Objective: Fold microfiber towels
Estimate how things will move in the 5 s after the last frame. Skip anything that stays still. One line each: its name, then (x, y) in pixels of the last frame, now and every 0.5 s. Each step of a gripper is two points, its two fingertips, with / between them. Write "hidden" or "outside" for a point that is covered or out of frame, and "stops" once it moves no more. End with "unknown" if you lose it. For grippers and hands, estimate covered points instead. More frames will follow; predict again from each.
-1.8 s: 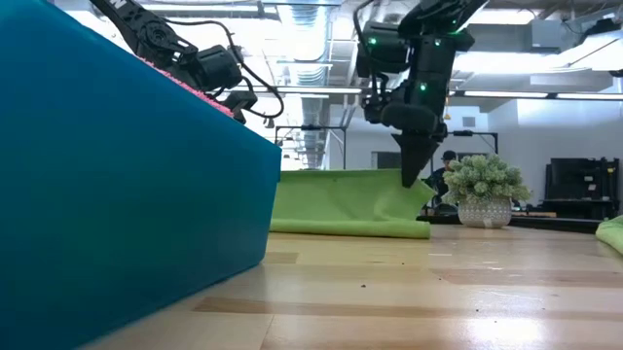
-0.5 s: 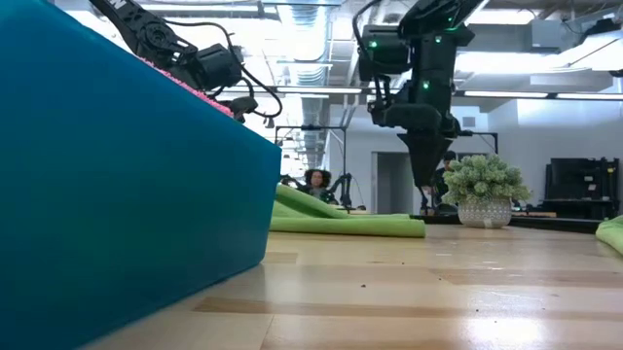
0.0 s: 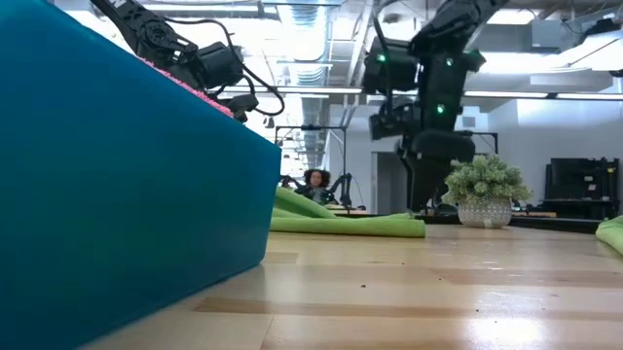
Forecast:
robot's right gripper: (416, 211)/(411, 207) (409, 220)/(405, 214) (416, 220)/(415, 219) (422, 181)/(422, 181) (412, 194)/(410, 193) (415, 214)/(412, 208) (416, 233)/(412, 227) (419, 226)/(417, 224) (417, 199)/(417, 199) (411, 222)/(406, 219) (412, 230)/(412, 230)

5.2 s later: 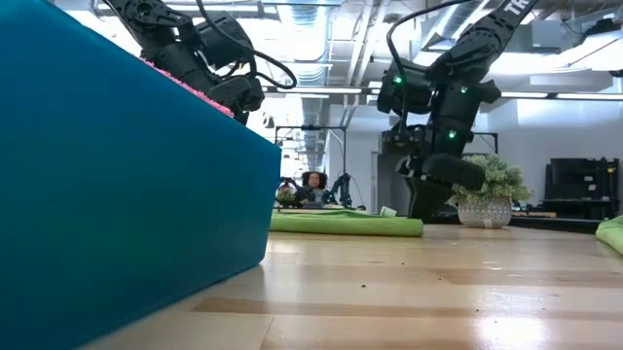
robot's left gripper: (253, 175)/(255, 172) (253, 175)/(255, 172) (253, 175)/(255, 172) (253, 175)/(255, 172) (257, 181)/(260, 178) (318, 174)/(318, 174) (328, 209)/(328, 209) (320, 230)/(320, 230) stops
robot's right gripper: (413, 230)/(412, 230) (416, 232)/(411, 229) (418, 232)/(413, 230) (416, 228)/(412, 226) (419, 229)/(417, 228) (423, 230)/(419, 229) (423, 230)/(420, 229) (418, 225)/(414, 224) (417, 224)/(416, 224) (420, 199)/(420, 199) (422, 200)/(422, 200)

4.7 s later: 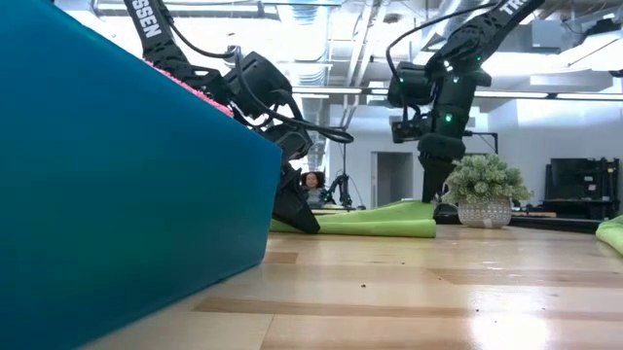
green microfiber towel: (337, 223) (337, 223) (337, 223) (337, 223) (337, 223) (337, 223) (337, 223) (341, 224) (371, 228) (400, 231) (418, 234)
robot's left gripper: (317, 233)/(317, 233) (317, 233)/(317, 233) (303, 135)/(303, 135) (290, 165)/(291, 160) (291, 199)/(291, 198) (281, 209)/(281, 210) (267, 174)/(268, 168) (268, 203)/(269, 202) (251, 203)/(251, 202) (309, 147)/(310, 143) (337, 199)/(333, 196)
robot's right gripper: (426, 201)/(426, 201) (422, 200)/(422, 200) (397, 161)/(402, 169) (389, 179)/(393, 186) (390, 179)/(395, 187) (390, 179)/(394, 186) (387, 193)/(389, 198) (437, 236)/(438, 237) (492, 252)/(491, 252) (594, 270)/(589, 271) outside

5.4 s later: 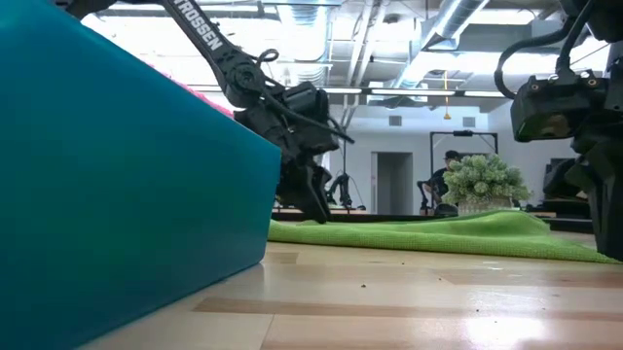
green microfiber towel: (432, 236) (432, 236) (432, 236) (432, 236) (431, 236) (429, 234) (422, 233) (414, 233) (407, 232) (405, 232) (401, 232)
robot's left gripper: (330, 222)/(324, 221) (339, 209)/(335, 208) (336, 217)/(331, 218) (331, 226)/(326, 227) (333, 219)/(333, 219) (337, 206)/(337, 206) (339, 211)/(339, 211) (335, 212)/(335, 213) (330, 170)/(332, 166) (319, 178)/(319, 178) (290, 232)/(290, 232)
robot's right gripper: outside outside outside outside outside (619, 247)/(613, 249) (608, 228)/(604, 230) (553, 217)/(551, 219) (476, 202)/(478, 204) (462, 189)/(463, 190) (488, 250)/(489, 251)

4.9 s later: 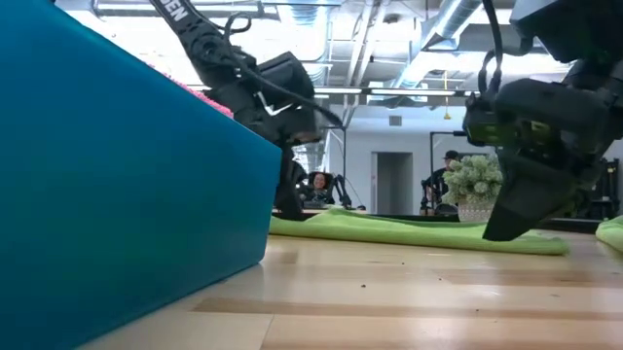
green microfiber towel: (404, 232) (391, 232) (386, 231) (386, 231) (386, 231) (386, 231) (385, 232) (387, 234) (389, 227) (391, 210) (394, 207)
robot's left gripper: (302, 222)/(302, 222) (280, 239)/(280, 239) (279, 169)/(279, 169) (259, 199)/(243, 199) (255, 213)/(234, 217) (253, 236)/(232, 240) (246, 240)/(227, 243) (236, 244)/(232, 244) (231, 209)/(231, 209) (266, 179)/(266, 179) (285, 176)/(285, 176)
robot's right gripper: (488, 244)/(489, 245) (477, 209)/(478, 211) (492, 184)/(491, 191) (500, 173)/(493, 180) (499, 174)/(490, 182) (499, 174)/(489, 183) (501, 257)/(489, 255) (519, 269)/(517, 268) (510, 228)/(510, 229) (513, 177)/(513, 177) (510, 184)/(510, 184)

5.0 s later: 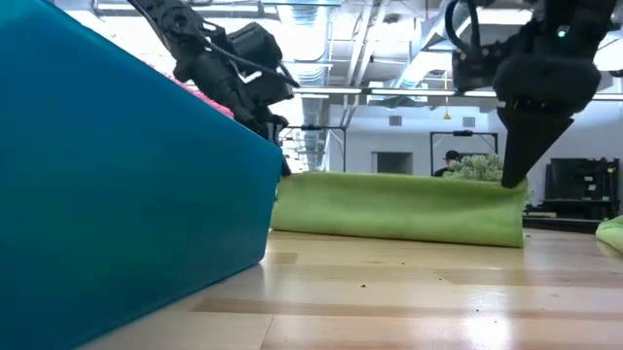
green microfiber towel: (394, 207) (400, 215) (400, 218) (396, 221) stops
robot's left gripper: (285, 176)/(285, 176) (303, 185)/(303, 185) (311, 192)/(311, 192) (309, 192)/(308, 194) (308, 145)/(310, 145) (321, 179)/(321, 179) (321, 214)/(321, 214) (321, 206)/(321, 206) (322, 182)/(322, 182) (302, 225)/(302, 225) (325, 176)/(325, 176)
robot's right gripper: (510, 184)/(510, 184) (511, 197)/(511, 197) (504, 198)/(506, 197) (495, 201)/(503, 195) (455, 135)/(468, 139) (448, 186)/(451, 186) (456, 233)/(457, 233) (433, 181)/(434, 182) (470, 238)/(471, 238) (472, 232)/(473, 232) (416, 186)/(417, 186)

